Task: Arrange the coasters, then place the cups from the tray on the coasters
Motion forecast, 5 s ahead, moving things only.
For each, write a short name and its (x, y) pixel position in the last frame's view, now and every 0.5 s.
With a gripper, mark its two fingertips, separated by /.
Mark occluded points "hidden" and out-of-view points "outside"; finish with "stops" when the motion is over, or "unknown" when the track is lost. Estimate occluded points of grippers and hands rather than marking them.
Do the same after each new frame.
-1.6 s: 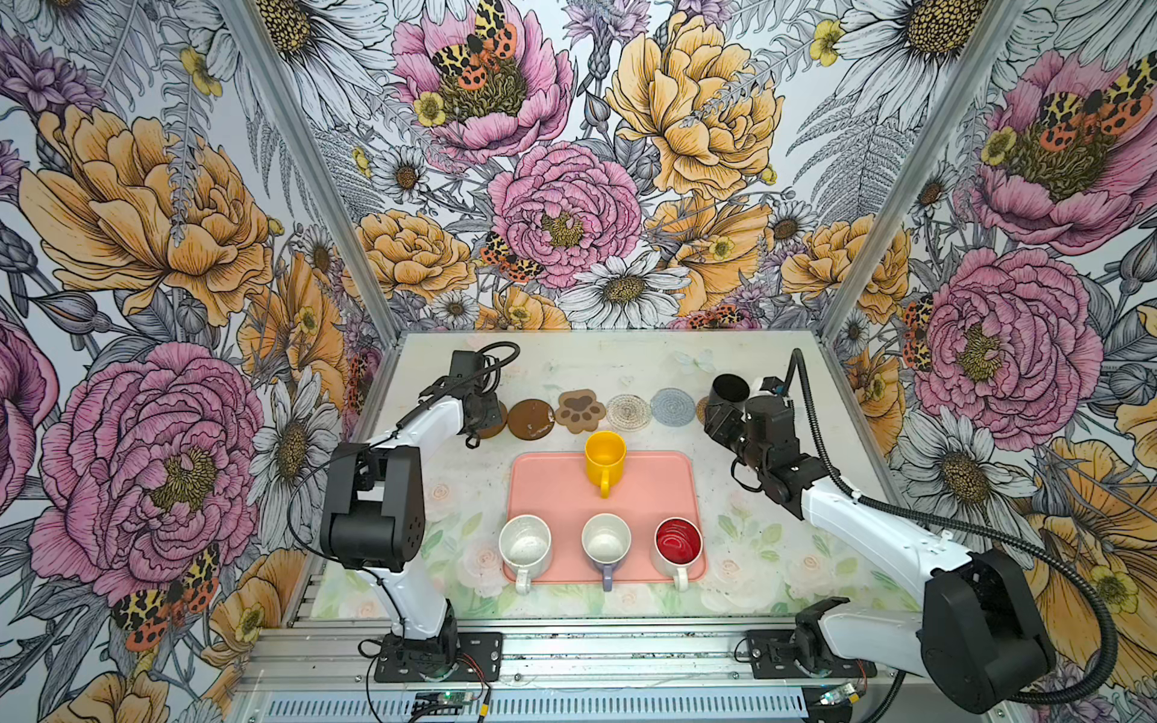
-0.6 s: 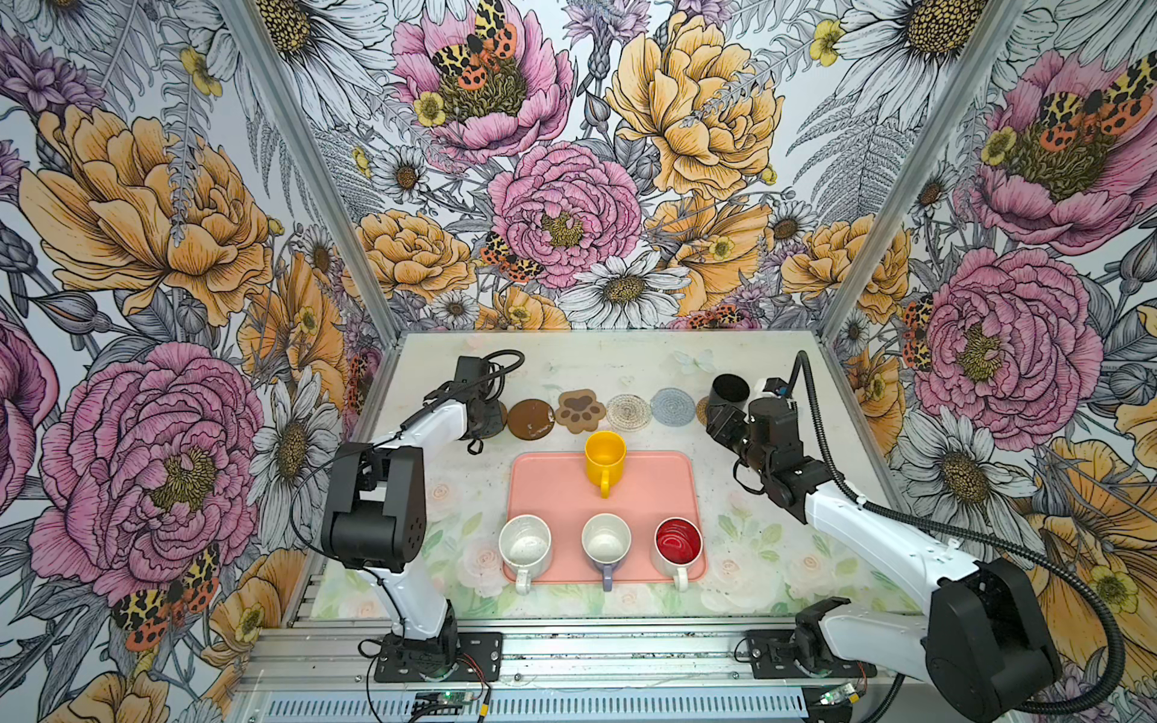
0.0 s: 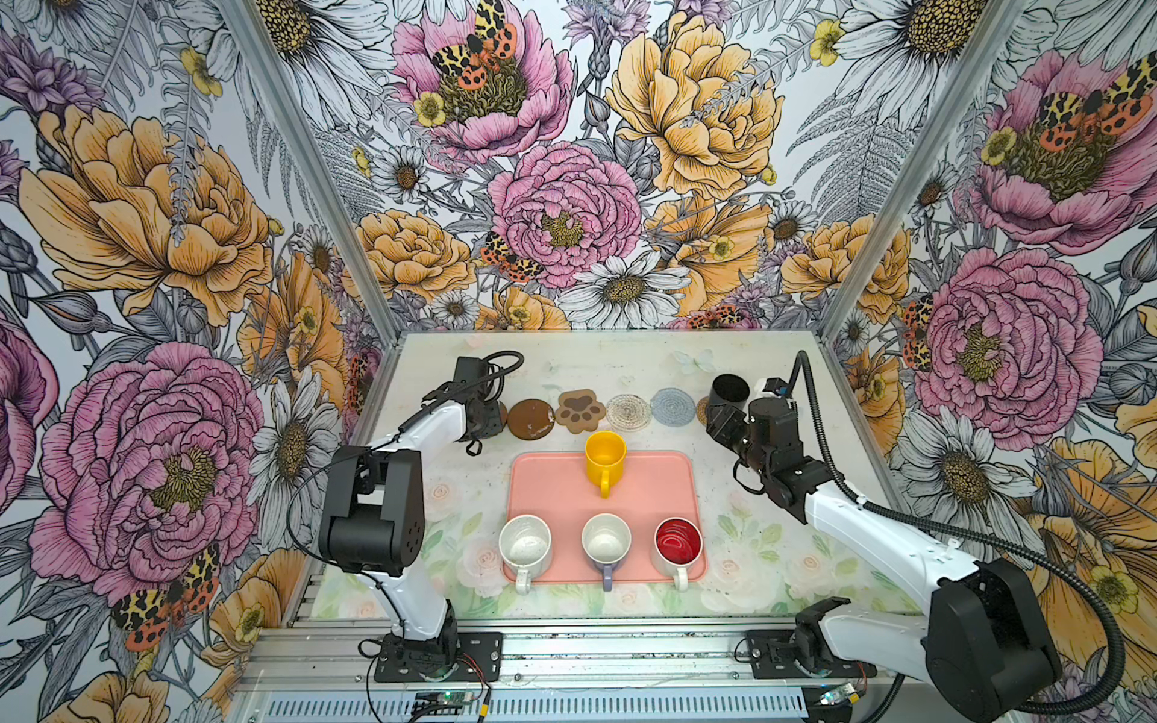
robot's left gripper: (474, 428)/(490, 425) (475, 403)/(494, 399) (508, 396)/(532, 392) (502, 407)/(533, 401) (506, 403)/(538, 397) (506, 400)/(539, 395) (496, 404)/(531, 398) (478, 409)/(515, 400) (468, 414)/(505, 404) stops
robot's right gripper: (710, 408)/(728, 420) (710, 407)/(728, 420) (705, 406)/(723, 418) (699, 409)/(715, 419) (680, 404)/(698, 413) (668, 399)/(686, 408) (658, 398)/(677, 404) (649, 402)/(670, 406) (636, 422)/(658, 425) (610, 452)/(632, 452) (599, 475)/(622, 473)

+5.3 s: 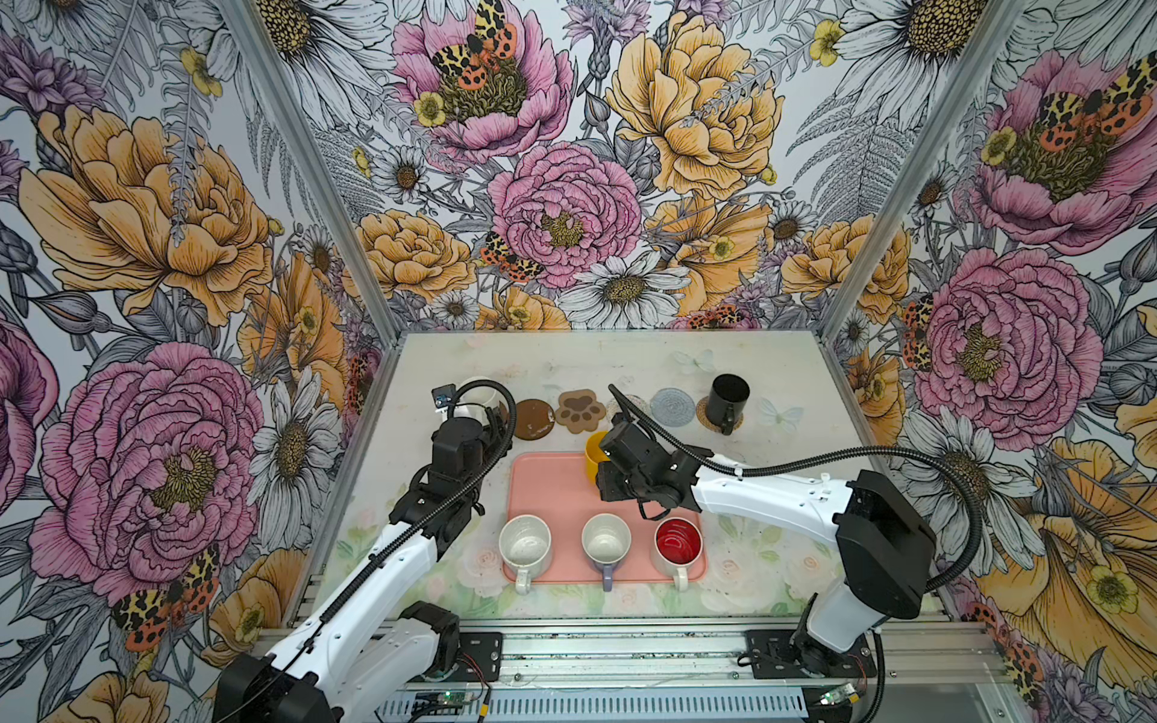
yellow mug: (604, 461) (604, 461) (604, 461) (604, 461) (606, 458) (608, 454) (612, 449) (621, 437) (656, 402) (676, 380) (675, 382)
robot's right gripper: (597, 480)/(620, 477) (594, 482)/(617, 480) (602, 481)/(624, 480) (601, 479)/(620, 477) (608, 483)/(616, 482) (617, 481)/(624, 479) (617, 475)/(624, 473) (626, 458)/(634, 457) (662, 430)/(670, 430) (675, 400)/(682, 400) (673, 403)/(680, 403)

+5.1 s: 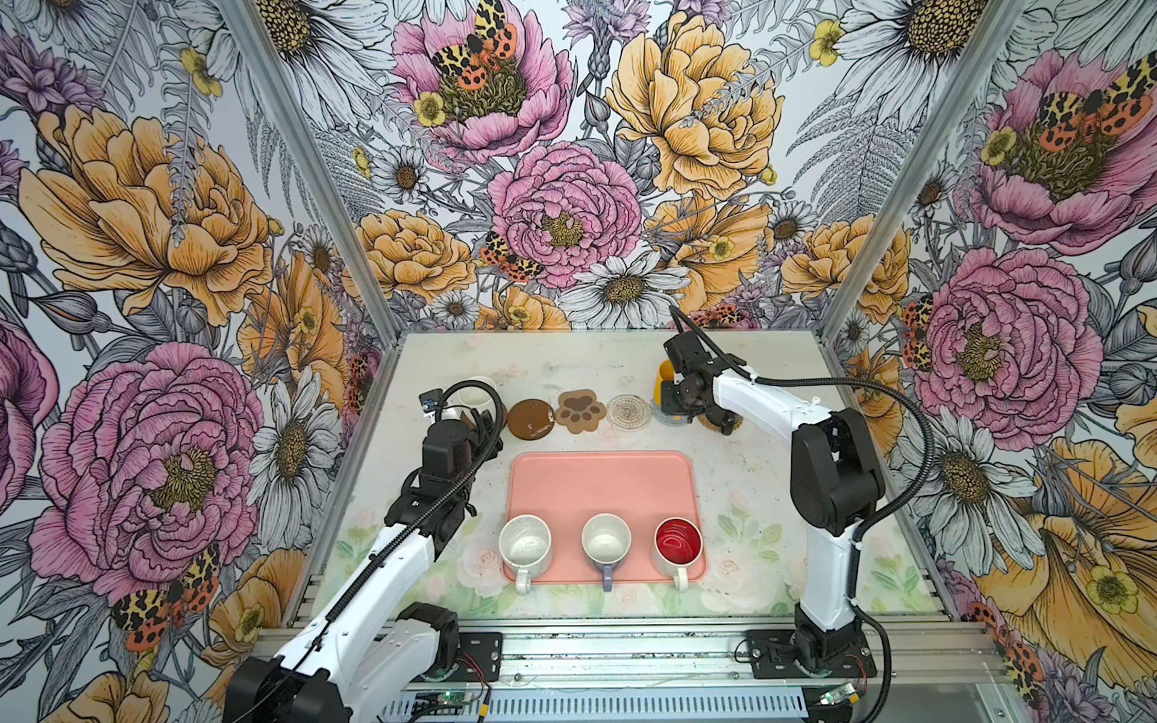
robot's right gripper: (673, 405)/(680, 405) (675, 409)/(682, 409) (675, 409)/(681, 409) (675, 412)/(682, 412) (675, 414)/(682, 414) (675, 414)/(682, 415) (675, 415)/(682, 416) (672, 419)/(688, 421) (669, 399)/(691, 401) (660, 370)/(686, 371) (667, 393)/(692, 397)

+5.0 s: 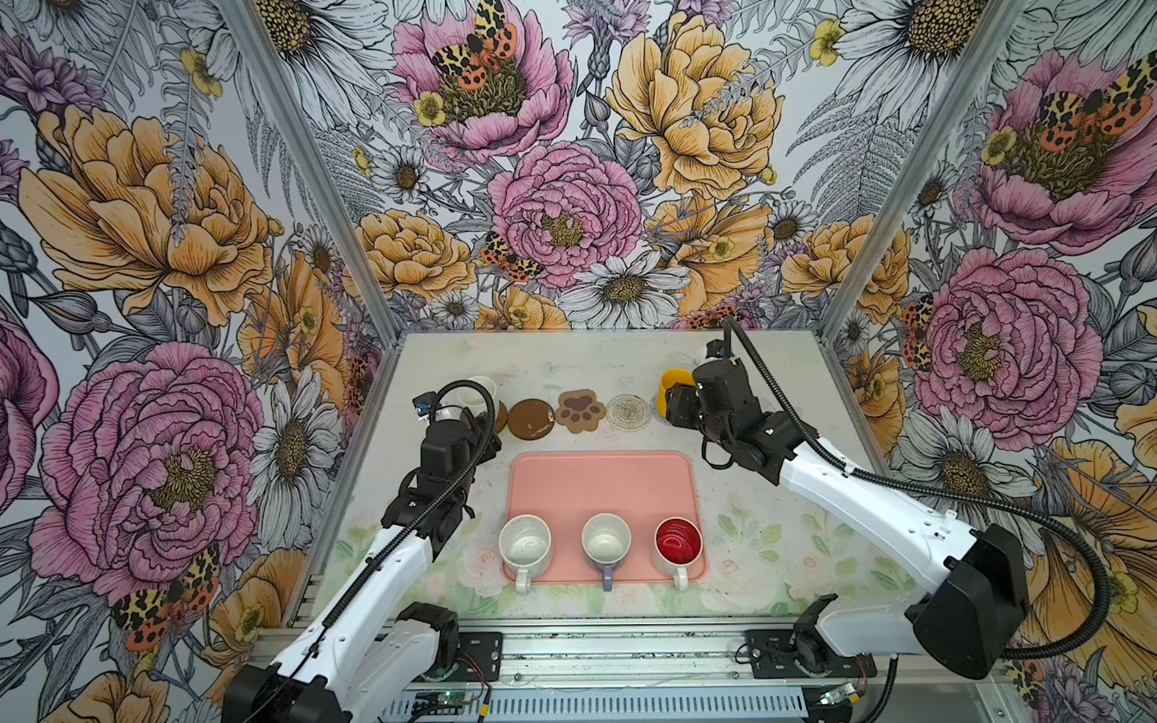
robot's left gripper: (454, 430)/(486, 416) (459, 428)/(491, 413) (462, 423)/(496, 410) (483, 432)/(516, 425) (516, 479)/(544, 476) (525, 531)/(551, 531) (514, 577)/(540, 576) stops

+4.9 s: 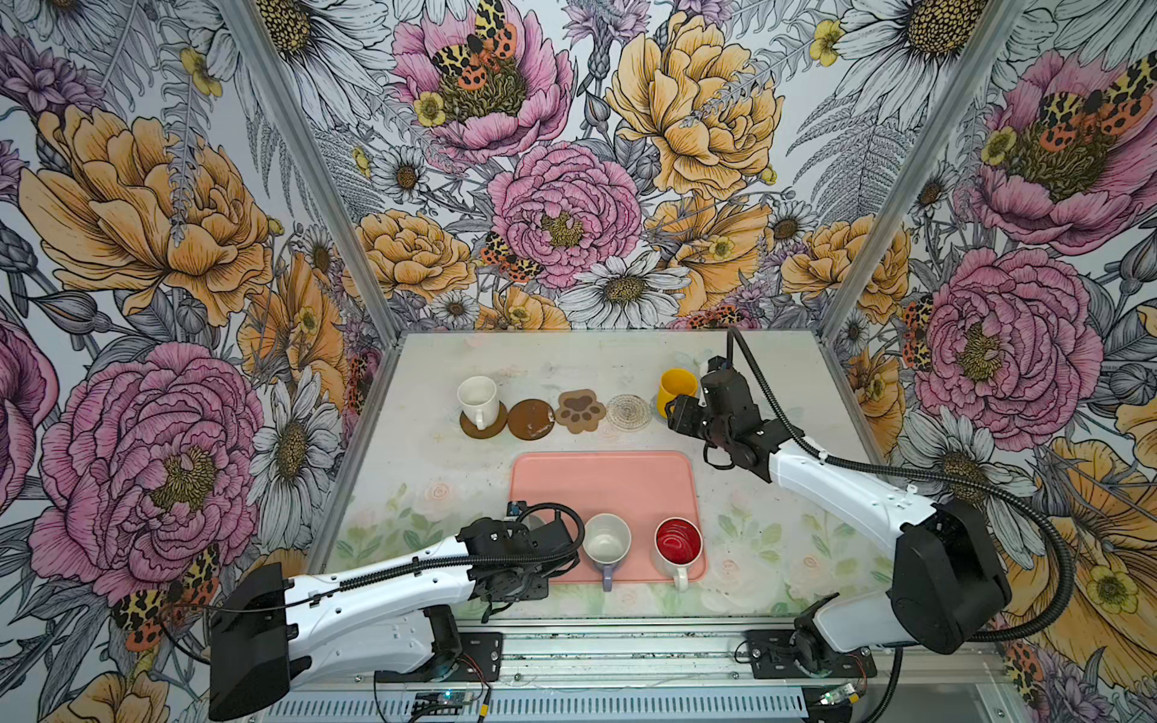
wide white mug: (524, 546) (524, 546) (524, 546) (526, 540) (529, 521) hidden hidden hidden hidden (530, 407) (530, 407)
robot's left gripper: (512, 581)/(534, 580) (517, 578)/(534, 577) (523, 577)/(532, 576) (523, 573)/(531, 573) (526, 558)/(535, 557) (529, 520)/(537, 519) (534, 470)/(542, 469) (532, 436)/(539, 435) stops

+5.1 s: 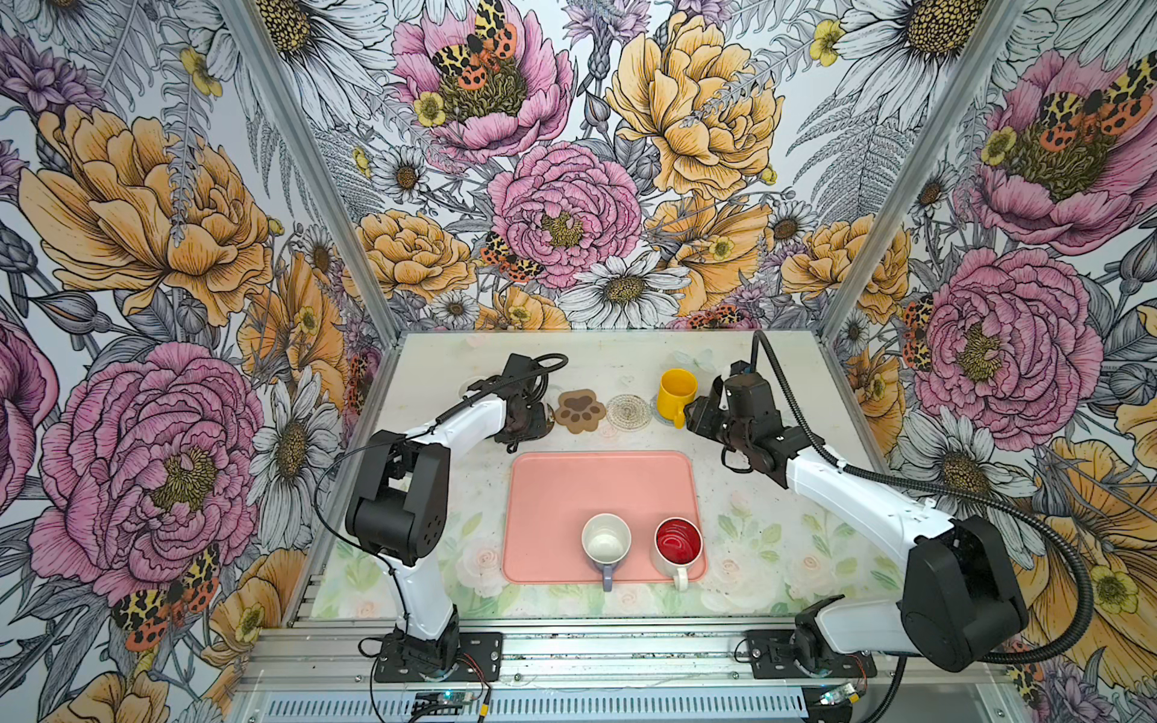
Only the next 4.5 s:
robot's left gripper: (527, 432)/(534, 431) (527, 432)/(534, 431) (526, 431)/(536, 429) (524, 427)/(540, 423) (521, 406)/(541, 402) (522, 383)/(544, 380) (528, 403)/(552, 402) (520, 401)/(549, 400) stops
robot's right gripper: (686, 408)/(708, 416) (686, 408)/(708, 416) (686, 408)/(708, 416) (686, 408)/(708, 416) (686, 408)/(708, 416) (684, 409)/(705, 417) (683, 409)/(705, 417) (676, 442)/(699, 445) (681, 514)/(703, 512) (686, 555)/(710, 552)

